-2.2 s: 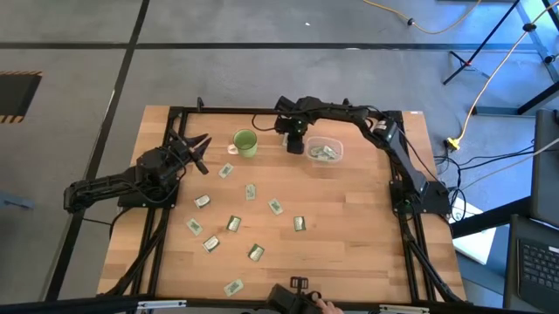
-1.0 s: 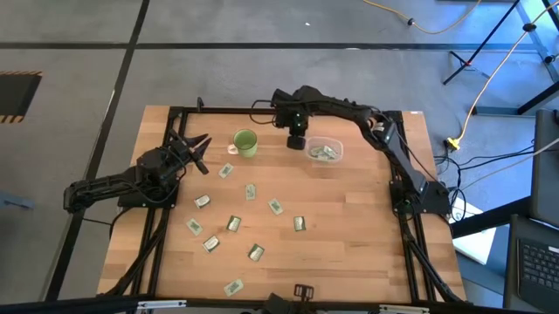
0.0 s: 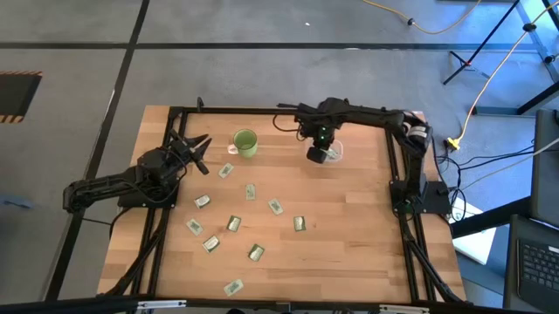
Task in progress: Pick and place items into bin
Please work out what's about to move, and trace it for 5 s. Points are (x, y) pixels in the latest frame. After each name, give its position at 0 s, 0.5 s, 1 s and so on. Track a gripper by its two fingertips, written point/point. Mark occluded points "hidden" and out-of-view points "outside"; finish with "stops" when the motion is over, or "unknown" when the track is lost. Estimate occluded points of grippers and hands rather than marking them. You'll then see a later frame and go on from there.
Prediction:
robot's right gripper: (322, 149)/(322, 149) (328, 150)/(328, 150) (325, 152)/(328, 147) (304, 178)/(305, 172) (295, 212)/(295, 208) (296, 220)/(296, 216) (298, 222)/(298, 218) (300, 223)/(299, 216) (301, 221)/(301, 217) (302, 218)/(302, 218) (315, 183)/(315, 183)

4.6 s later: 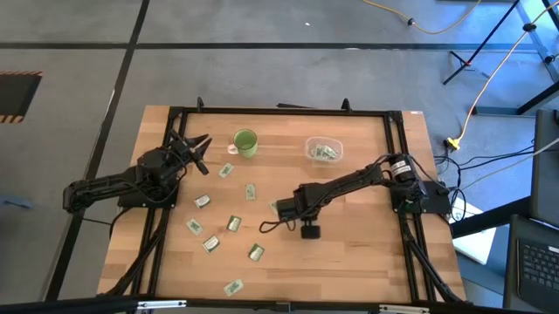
robot's right gripper: (307, 214)/(307, 214) (319, 176)/(319, 176) (323, 150)/(323, 150) (328, 151)/(328, 151) (331, 151)/(334, 146) (296, 166)/(299, 158) (279, 205)/(279, 197) (280, 214)/(279, 208) (283, 214)/(283, 210) (289, 205)/(289, 205) (315, 159)/(315, 158)

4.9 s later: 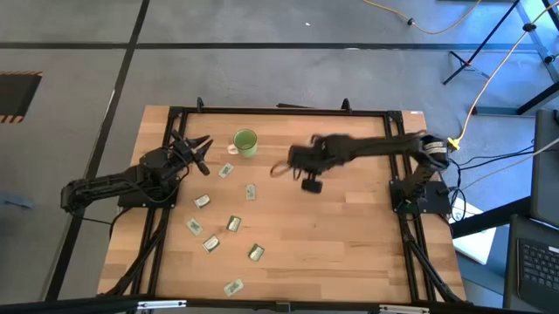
small green paper bill: (251, 192) (251, 192) (251, 192) (251, 192) (251, 192) (251, 192) hidden hidden (261, 201) (272, 196) (282, 191)
robot's left gripper: (210, 136)/(213, 140) (210, 136)/(213, 140) (210, 136)/(213, 139) (217, 147)/(218, 152) (241, 176)/(240, 182) (254, 193)/(253, 199) (255, 197)/(253, 202) (252, 199)/(251, 202) (258, 205)/(258, 205) (281, 199)/(281, 199) (282, 195)/(282, 195)
robot's right gripper: (309, 166)/(309, 166) (327, 153)/(327, 152) (330, 156)/(332, 151) (313, 162)/(316, 154) (317, 172)/(320, 164) (317, 172)/(320, 164) (317, 172)/(320, 164) (317, 172)/(320, 164) (316, 172)/(319, 164) (296, 185)/(294, 174) (284, 192)/(283, 181)

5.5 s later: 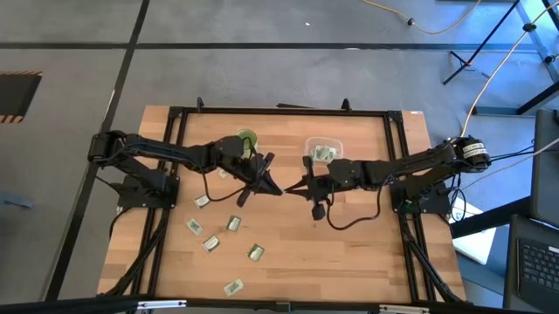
small green paper bill: (283, 191) (293, 178) hidden hidden hidden hidden hidden hidden hidden hidden hidden
robot's left gripper: (282, 194)/(282, 194) (275, 191)/(272, 196) (257, 179)/(256, 185) (256, 180)/(255, 185) (256, 180)/(255, 185) (247, 182)/(246, 187) (228, 178)/(229, 182) (221, 172)/(224, 176) (220, 172)/(223, 175) (221, 174)/(222, 176) (223, 179)/(223, 179)
robot's right gripper: (285, 192)/(284, 191) (290, 180)/(290, 180) (318, 146)/(318, 146) (325, 144)/(325, 144) (327, 148)/(328, 146) (322, 154)/(324, 151) (316, 166)/(317, 162) stops

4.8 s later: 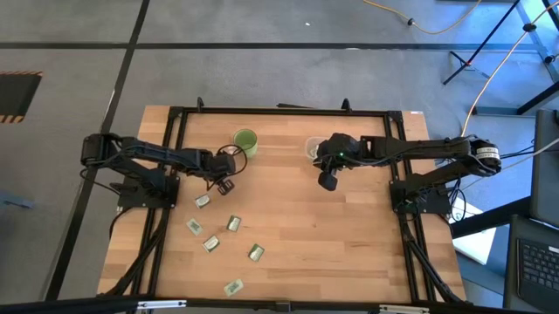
small green paper bill: hidden (235, 176) (257, 166) (267, 158) (269, 153) (270, 153) (272, 153) (277, 148) (277, 147) (292, 142) (300, 140)
robot's left gripper: (222, 177)/(222, 177) (231, 184)/(231, 184) (259, 173)/(259, 173) (268, 157)/(268, 157) (268, 150)/(268, 150) (269, 149)/(269, 149) (271, 149)/(271, 149) (277, 146)/(277, 146) (276, 148)/(276, 148) (270, 147)/(273, 152) (258, 181)/(258, 187)
robot's right gripper: (314, 165)/(315, 161) (313, 165)/(314, 161) (296, 169)/(297, 164) (285, 175)/(286, 167) (277, 168)/(278, 156) (274, 159)/(276, 148) (274, 157)/(276, 147) (274, 157)/(276, 146) (277, 148)/(278, 144) (278, 145)/(279, 145) (312, 146)/(312, 146)

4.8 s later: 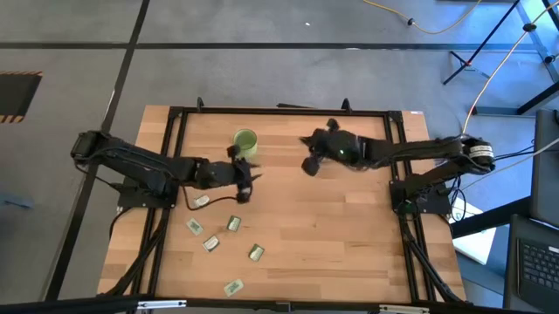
small green paper bill: (300, 140) hidden hidden hidden hidden (322, 148) (322, 148) (322, 148) hidden (322, 148) (322, 148)
small green paper bill: (203, 201) (203, 201) (203, 201) hidden hidden hidden hidden hidden (259, 168) (266, 156) (269, 149)
robot's left gripper: (260, 167)/(262, 174) (254, 190)/(253, 195) (247, 198)/(246, 203) (216, 192)/(217, 197) (196, 200)/(199, 203) (196, 198)/(198, 202) (197, 202)/(197, 202) (208, 194)/(208, 194) (251, 171)/(251, 171) (265, 150)/(265, 150) (267, 143)/(267, 143)
robot's right gripper: (299, 139)/(300, 139) (315, 147)/(315, 147) (318, 150)/(319, 150) (325, 140)/(331, 134) (326, 136)/(332, 129) (326, 136)/(331, 129) (326, 136)/(331, 129) (326, 133)/(332, 126) (298, 169)/(297, 159) (274, 168)/(275, 157) (270, 158)/(274, 147)

